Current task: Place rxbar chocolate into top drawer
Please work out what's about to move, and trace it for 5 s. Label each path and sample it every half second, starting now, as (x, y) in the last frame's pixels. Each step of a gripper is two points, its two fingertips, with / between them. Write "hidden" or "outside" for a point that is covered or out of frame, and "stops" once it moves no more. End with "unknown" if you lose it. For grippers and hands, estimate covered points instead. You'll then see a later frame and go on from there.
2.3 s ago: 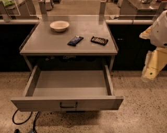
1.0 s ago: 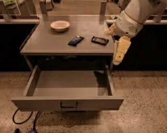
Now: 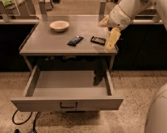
robot gripper: (107, 50)/(99, 25) (106, 55)/(102, 27) (111, 58)/(115, 31) (114, 51)/(122, 29) (110, 46)/(119, 26) (102, 43)/(110, 23) (99, 42)/(106, 21) (93, 46)/(101, 31) (91, 47)/(99, 34) (93, 46)/(101, 33) (93, 45)/(102, 34)

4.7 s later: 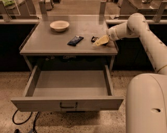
black rxbar chocolate bar: (100, 41) (99, 41) (99, 41) (99, 41) (99, 41) (99, 43) (102, 45) (107, 48) (106, 51) (105, 54) (104, 63)
robot gripper: (94, 45)/(102, 33) (93, 46)/(101, 34) (92, 46)/(100, 35) (91, 47)/(99, 36) (91, 46)/(97, 38) (92, 43)/(94, 40) (95, 45)/(97, 41) (100, 48)/(102, 43) (100, 52)/(101, 46) (99, 56)/(100, 50) (96, 65)/(98, 58)

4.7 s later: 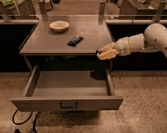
black rxbar chocolate bar: (105, 56) (103, 67) (97, 80) (91, 88) (87, 89) (89, 85) (88, 82) (87, 82) stops
robot gripper: (98, 57)/(99, 51) (95, 69)/(97, 62) (90, 81)/(92, 74) (85, 90)/(87, 83) (81, 91)/(83, 84) (83, 87)/(85, 80) (82, 84)/(85, 78) (81, 84)/(84, 78) (81, 84)/(84, 78) (81, 85)/(84, 76) (81, 87)/(86, 73)

